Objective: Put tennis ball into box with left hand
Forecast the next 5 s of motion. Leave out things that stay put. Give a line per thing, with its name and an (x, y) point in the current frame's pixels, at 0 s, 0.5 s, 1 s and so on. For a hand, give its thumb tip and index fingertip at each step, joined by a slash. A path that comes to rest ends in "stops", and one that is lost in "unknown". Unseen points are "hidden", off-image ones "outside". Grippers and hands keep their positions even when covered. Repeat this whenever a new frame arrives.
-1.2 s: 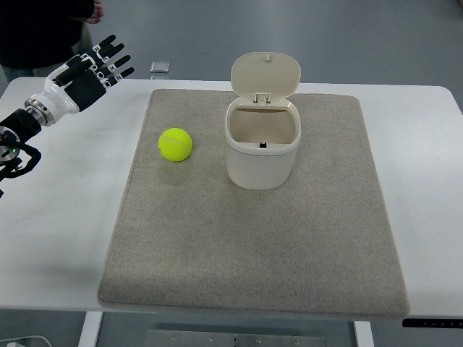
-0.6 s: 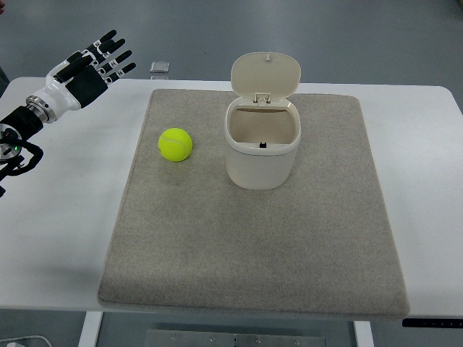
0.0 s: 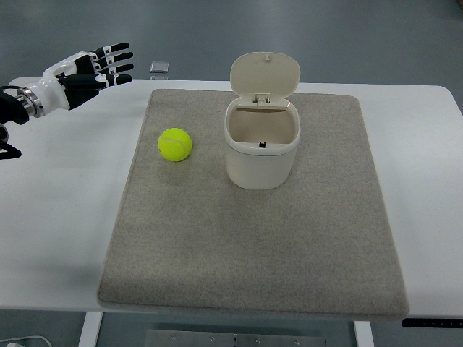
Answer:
yellow tennis ball: (175, 145) (175, 145) (175, 145) (175, 145) (172, 146) (171, 128) (195, 112) (227, 111) (254, 118) (264, 130) (269, 137)
white and black robot hand: (131, 79)/(129, 45) (123, 121)/(136, 67) (141, 151)/(169, 99) (166, 169)/(200, 124) (163, 164)/(188, 137) (161, 146)/(190, 118) (179, 123)/(219, 101) (209, 117)/(253, 102) (236, 123)/(279, 111) (230, 123)/(282, 102) (209, 117)/(264, 73)

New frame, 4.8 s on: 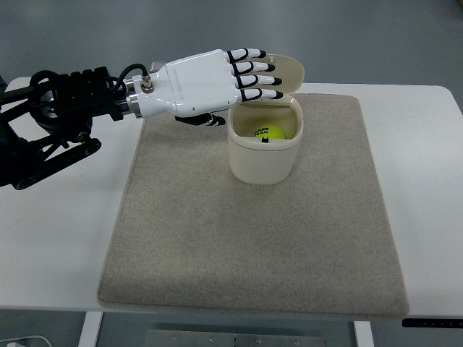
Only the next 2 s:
white and black robot hand: (224, 121)/(282, 95) (194, 112)/(230, 52) (172, 97)/(175, 31) (151, 70)/(151, 30) (138, 54)/(136, 29)

